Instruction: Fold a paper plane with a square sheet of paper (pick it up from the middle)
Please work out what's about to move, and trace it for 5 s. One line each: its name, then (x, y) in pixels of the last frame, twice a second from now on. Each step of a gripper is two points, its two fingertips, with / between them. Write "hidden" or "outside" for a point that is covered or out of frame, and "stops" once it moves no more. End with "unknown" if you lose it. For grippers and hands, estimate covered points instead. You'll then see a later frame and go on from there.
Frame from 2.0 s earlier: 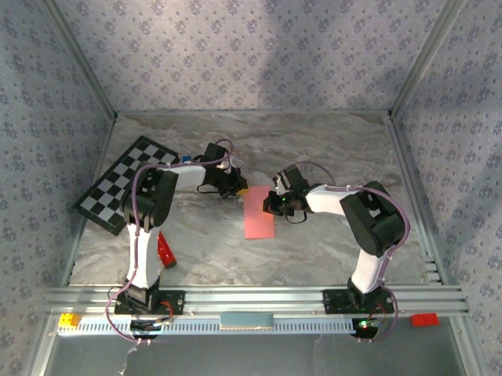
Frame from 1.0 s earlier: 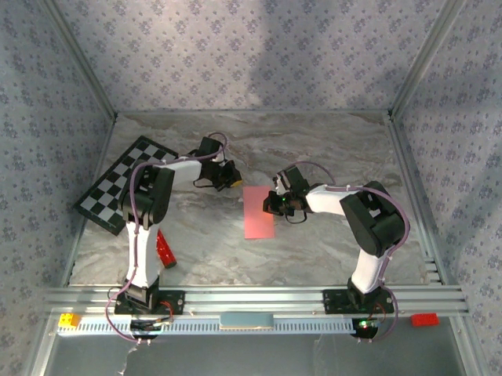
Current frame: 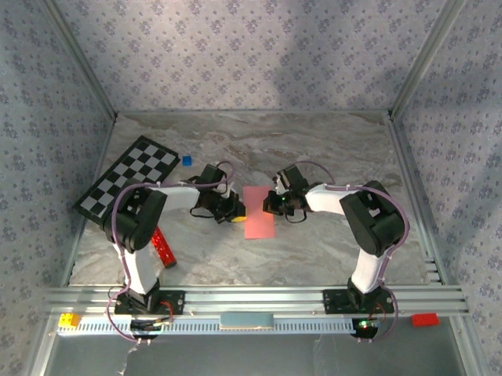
robot's left gripper: (246, 218)/(247, 217) (249, 221)/(250, 220) (246, 225)/(247, 225) (250, 196)/(251, 195) (253, 192)/(254, 192) (249, 198)/(251, 198) stops
robot's right gripper: (265, 210)/(265, 210) (265, 210)/(265, 210) (265, 210)/(265, 210) (268, 201)/(272, 202) (274, 222)/(278, 224) (272, 231)/(279, 234) stops

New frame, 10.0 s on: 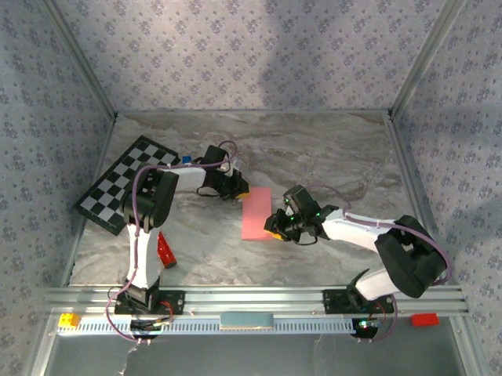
robot's left gripper: (249, 195)/(250, 194) (249, 195)/(250, 194) (249, 195)/(250, 194) (249, 195)/(250, 194) (249, 195)/(250, 194) (249, 195)/(250, 194) (249, 195)/(250, 194) (249, 195)/(251, 194) (248, 191)/(258, 188) (257, 220)/(267, 226) (260, 226)/(271, 237)
robot's right gripper: (265, 229)/(271, 233) (263, 226)/(269, 230) (262, 222)/(268, 227) (263, 226)/(270, 231) (265, 230)/(271, 235) (262, 224)/(268, 229) (262, 217)/(267, 222) (263, 211)/(266, 214) (270, 211)/(270, 211) stops

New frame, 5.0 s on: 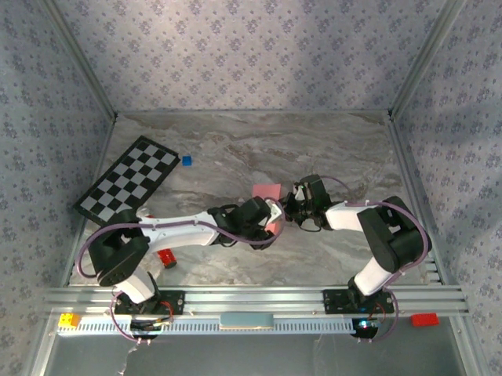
robot's left gripper: (260, 225)/(271, 237) (269, 226)/(279, 240) (271, 231)/(273, 235) (272, 232)/(272, 232) (268, 221)/(268, 221) (268, 219)/(268, 219) (268, 220)/(268, 221) (267, 220)/(269, 221) (267, 219)/(270, 220) (269, 217)/(269, 217) (266, 215)/(266, 215)
robot's right gripper: (273, 209)/(273, 210) (273, 210)/(274, 210) (273, 209)/(274, 210) (274, 208)/(276, 210) (284, 203)/(290, 208) (287, 217)/(288, 218) (275, 219)/(276, 219) (273, 218)/(274, 218) (273, 218)/(274, 218) (273, 218)/(274, 219) (275, 222)/(276, 222)

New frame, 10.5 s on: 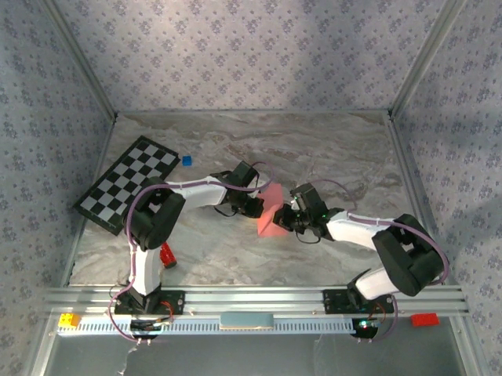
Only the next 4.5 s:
robot's right gripper: (274, 220)/(274, 220) (262, 221)/(262, 221) (262, 224)/(262, 224) (266, 214)/(266, 215) (269, 218)/(270, 218) (274, 211)/(274, 212) (278, 206)/(278, 207) (282, 209)/(282, 209) (279, 200)/(280, 200) (283, 206)/(284, 206)

